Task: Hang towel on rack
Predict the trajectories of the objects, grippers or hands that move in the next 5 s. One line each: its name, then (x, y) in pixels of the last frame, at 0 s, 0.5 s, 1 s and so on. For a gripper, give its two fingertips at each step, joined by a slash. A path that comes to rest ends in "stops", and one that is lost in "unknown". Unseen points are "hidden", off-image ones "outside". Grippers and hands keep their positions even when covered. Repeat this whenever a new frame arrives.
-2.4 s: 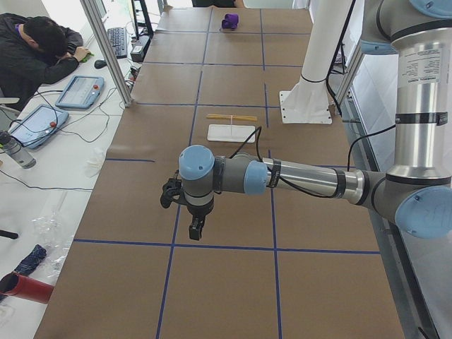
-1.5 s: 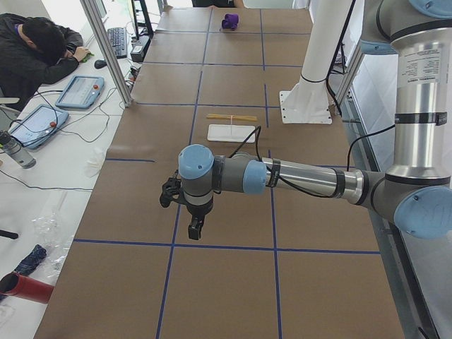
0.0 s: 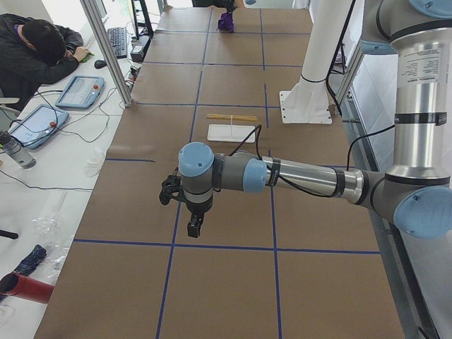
purple towel: (226, 23) (212, 30) (198, 37) (188, 43) hidden hidden hidden (214, 86) stops
robot's left gripper: (197, 233)/(205, 209) (187, 218)/(197, 196) (158, 188)/(173, 169) (158, 161)/(172, 143) (183, 135)/(186, 116) (200, 104)/(194, 87) (211, 93)/(203, 80) (215, 87)/(208, 76) (213, 83)/(210, 77) stops
robot's right gripper: (230, 19)/(230, 18) (215, 20)/(214, 20) (199, 24)/(199, 24) (193, 38)/(193, 38) (203, 59)/(202, 59) (216, 72)/(215, 72) (221, 73)/(220, 72) (221, 73)/(220, 72) stops

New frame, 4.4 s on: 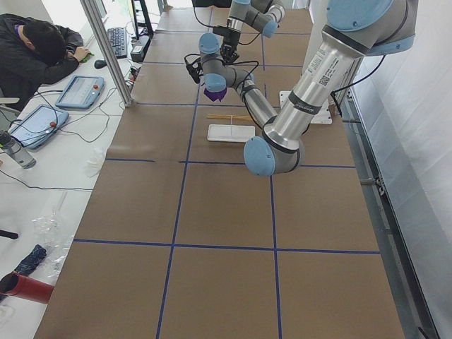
purple towel: (216, 87) (216, 87) (218, 91) (219, 97) (221, 102) (222, 109) (223, 115) (223, 118) (223, 121) stops
robot's left gripper: (213, 82)/(210, 77) (212, 80)/(212, 79) (212, 79)/(212, 78) (216, 80)/(215, 80) (222, 96)/(222, 96) (223, 118)/(222, 117) (217, 132)/(217, 131) (217, 135)/(215, 126) (212, 145)/(212, 128) (192, 175)/(202, 159) (174, 222)/(188, 203)
robot's right gripper: (224, 73)/(223, 72) (224, 73)/(223, 72) (230, 73)/(223, 71) (226, 60)/(217, 56) (220, 51)/(213, 45) (219, 44)/(211, 38) (218, 43)/(211, 37) (218, 42)/(210, 36) (217, 31)/(211, 25) (222, 11)/(217, 5) (230, 7)/(226, 1)

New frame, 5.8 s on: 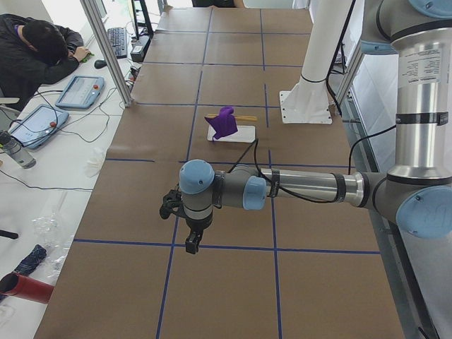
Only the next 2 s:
robot's left gripper: (195, 250)/(205, 226) (197, 244)/(207, 220) (196, 237)/(207, 214) stops

